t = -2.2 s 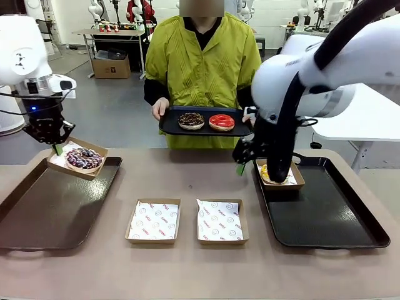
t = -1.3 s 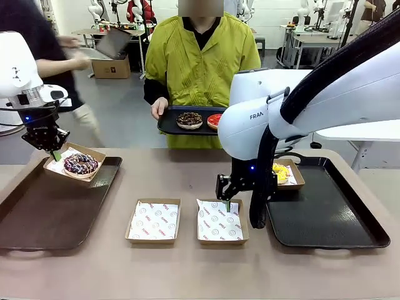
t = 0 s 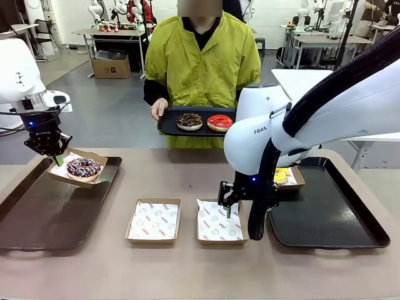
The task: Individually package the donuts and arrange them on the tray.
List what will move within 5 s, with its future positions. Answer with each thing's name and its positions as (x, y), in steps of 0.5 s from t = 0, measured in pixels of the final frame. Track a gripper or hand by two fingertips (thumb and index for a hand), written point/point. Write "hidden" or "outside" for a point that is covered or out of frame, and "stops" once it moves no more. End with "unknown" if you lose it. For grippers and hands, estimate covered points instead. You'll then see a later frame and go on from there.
brown paper box: (78, 167) (81, 169) (86, 170) (86, 170) (86, 173) stops
white-drizzled chocolate donut: (83, 169) (86, 170) (91, 171) (91, 171) (91, 173) stops
brown paper box: (222, 221) (222, 221) (222, 221) (222, 221) (222, 221) (221, 221) (219, 221) (217, 215) (221, 162) (216, 150) (214, 146)
red glazed donut: (220, 123) (221, 122) (221, 122) (221, 121) (221, 121) (221, 121) (221, 121) (219, 120) (217, 119) (216, 118) (212, 116)
hand on the left: (160, 115)/(157, 121) (162, 114)/(159, 120) (162, 114)/(159, 120) (161, 114)/(159, 119) (162, 114)/(159, 119) (162, 114)/(159, 119) (162, 114)/(159, 119) (161, 113)/(158, 119) (159, 110)/(156, 118) (181, 104)/(193, 92) (202, 119)/(221, 110)
robot's left gripper: (60, 164)/(59, 164) (62, 165)/(62, 165) (68, 166)/(68, 166) (69, 165)/(69, 165) (77, 165)/(61, 165) (81, 163)/(57, 163) (82, 162)/(57, 162) (77, 158)/(54, 162) (23, 137)/(14, 157) outside outside
robot's right gripper: (262, 218)/(229, 217) (257, 221)/(226, 217) (256, 225)/(225, 221) (256, 227)/(225, 224) (242, 227)/(236, 227) (239, 227)/(238, 227) (239, 227)/(238, 227) (240, 218)/(239, 218) (245, 163)/(245, 163) (238, 149)/(238, 149) (237, 144)/(236, 144)

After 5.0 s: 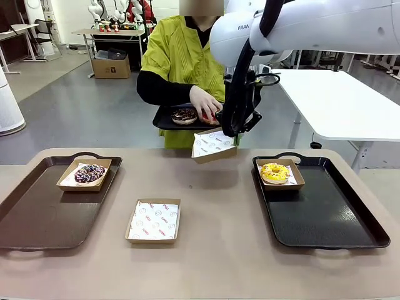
brown paper box: (214, 146) (214, 145) (214, 145) (214, 145) (216, 145) (229, 144) (246, 153) (266, 168) (286, 183) (294, 188) (294, 188)
red glazed donut: (212, 116) (205, 111) (205, 118) (209, 132) (215, 144) (226, 142) (242, 151) (261, 167) (280, 183) (288, 188) (288, 188)
chocolate sprinkle donut: (184, 116) (186, 117) (187, 119) (187, 121) (185, 123) (175, 125) (174, 125) (179, 124) (184, 123) (188, 122) (190, 121)
small black serving tray: (199, 116) (201, 117) (202, 119) (202, 120) (201, 122) (190, 124) (189, 125) (195, 124) (200, 123) (204, 122) (206, 121)
hand on the left: (202, 119)/(221, 110) (194, 116)/(215, 106) (182, 115)/(201, 105) (170, 115)/(182, 105) (158, 116)/(163, 108) (147, 119)/(146, 120) (146, 120)/(142, 125) (151, 119)/(147, 124) (156, 118)/(152, 123) (160, 117)/(157, 122) (162, 116)/(159, 121)
hand on the right: outside outside outside outside outside (228, 122)/(234, 125) (231, 122)/(237, 125) (236, 122)/(242, 125) (241, 121)/(247, 126) (244, 120)/(252, 125) (246, 119)/(254, 124)
robot's left gripper: outside outside outside outside outside outside (19, 123)/(8, 144) (71, 139)/(51, 150) (105, 166)/(81, 170) (125, 190)/(99, 187) (134, 207)/(106, 203)
robot's right gripper: (237, 144)/(236, 144) (236, 143)/(236, 143) (236, 143)/(236, 143) (236, 143)/(236, 143) (236, 143)/(236, 143) (241, 140)/(241, 140) (290, 164)/(290, 164) (313, 183)/(313, 183) (318, 191)/(317, 191) stops

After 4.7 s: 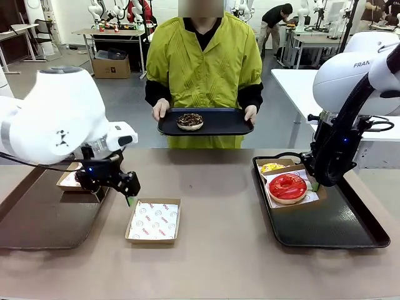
brown paper box: (294, 188) (294, 188) (294, 188) (302, 191) (320, 200) (329, 206) (329, 209) (330, 213) stops
brown paper box: (154, 221) (154, 221) (154, 221) (154, 221) (154, 221) (154, 221) (154, 221) (154, 221) (155, 221) (156, 220) (158, 212)
red glazed donut: (288, 188) (288, 188) (288, 188) (295, 191) (312, 199) (321, 206) (322, 209) (323, 212) stops
robot's left gripper: (130, 202)/(102, 198) (133, 206)/(105, 202) (132, 205)/(104, 202) (132, 203)/(103, 203) (141, 217)/(112, 217) (146, 216)/(117, 216) (147, 218)/(118, 218) (139, 219)/(132, 219) (141, 218)/(130, 219) (135, 219)/(135, 219) (136, 205)/(136, 205)
robot's right gripper: (317, 190)/(316, 190) (317, 190)/(316, 190) (317, 190)/(316, 190) (324, 193)/(323, 193) (344, 203)/(344, 203) (351, 209)/(350, 209) (349, 212)/(349, 212) (355, 213)/(343, 211) (359, 214)/(338, 210) (367, 212)/(334, 206) (364, 202)/(335, 189)

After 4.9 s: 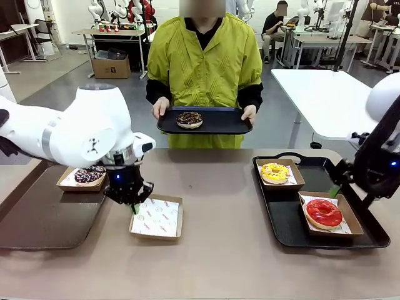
brown paper box: (157, 217) (164, 193) (170, 169) (174, 156) (173, 157) (173, 157) (173, 158) (173, 159) (128, 173) (84, 186) (40, 200)
chocolate sprinkle donut: (189, 120) (189, 119) (189, 119) (189, 118) (190, 118) (186, 131) (180, 144) (175, 156) (134, 169) (92, 183) (51, 196)
small black serving tray: (204, 121) (205, 120) (205, 119) (205, 118) (207, 119) (208, 119) (207, 120) (205, 121) (202, 122) (199, 123) (196, 124)
hand on the left: (162, 114)/(158, 119) (166, 112)/(168, 111) (171, 109)/(179, 102) (176, 114)/(193, 107) (180, 122)/(202, 117) (174, 135)/(197, 129) (171, 131)/(188, 124) (169, 114)/(176, 107) (163, 116)/(167, 114) (156, 118)/(157, 120) (150, 119)/(148, 126)
hand on the right: (242, 119)/(252, 123) (243, 118)/(252, 123) (245, 118)/(252, 123) (246, 118)/(252, 122) (246, 118)/(253, 122) (247, 118)/(255, 122) (245, 118)/(253, 123) (243, 119)/(250, 124) (241, 118)/(247, 123) (239, 117)/(245, 122) (238, 116)/(242, 122)
robot's left gripper: (136, 213)/(135, 213) (140, 163)/(140, 163) (151, 146)/(150, 146) (154, 150)/(154, 150) (153, 150)/(153, 150) (153, 150)/(152, 150) (153, 150)/(152, 150) (153, 150)/(152, 150) (140, 145)/(140, 145) (63, 161)/(63, 161) (14, 190)/(14, 190)
robot's right gripper: (364, 207)/(333, 197) (396, 184)/(384, 159) outside outside stops

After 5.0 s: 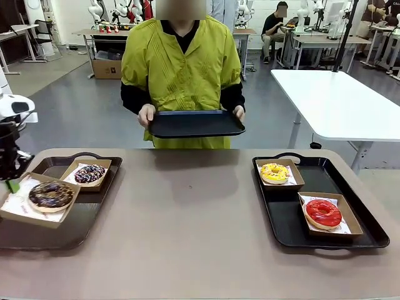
brown paper box: (40, 200) (36, 202) (32, 203) (36, 204) (43, 201) (44, 205) (45, 209) (46, 212) stops
chocolate sprinkle donut: (51, 196) (47, 198) (42, 200) (47, 201) (54, 198) (54, 201) (54, 204) stops
small black serving tray: (196, 124) (226, 112) (256, 100) (269, 93) (304, 97) (318, 104) (331, 111) (341, 116) stops
hand on the left: (150, 119)/(148, 126) (190, 113)/(190, 119) (229, 107)/(233, 112) (264, 102)/(267, 106) (309, 107)/(311, 112) (323, 114)/(326, 120) (337, 121)/(342, 127) (349, 127)/(355, 134) stops
hand on the right: (238, 116)/(242, 122) (250, 99)/(256, 103) (263, 82)/(269, 84) (263, 77)/(271, 77) (283, 82)/(291, 83) (294, 91)/(303, 89) (306, 99)/(314, 95) (315, 105)/(323, 100) stops
robot's left gripper: (14, 190)/(14, 190) (8, 193)/(8, 193) (7, 194)/(7, 194) (12, 195)/(12, 195) (21, 193)/(20, 193) (26, 198)/(22, 197) (31, 197)/(18, 196) (37, 193)/(9, 192) (38, 168)/(14, 173) outside outside

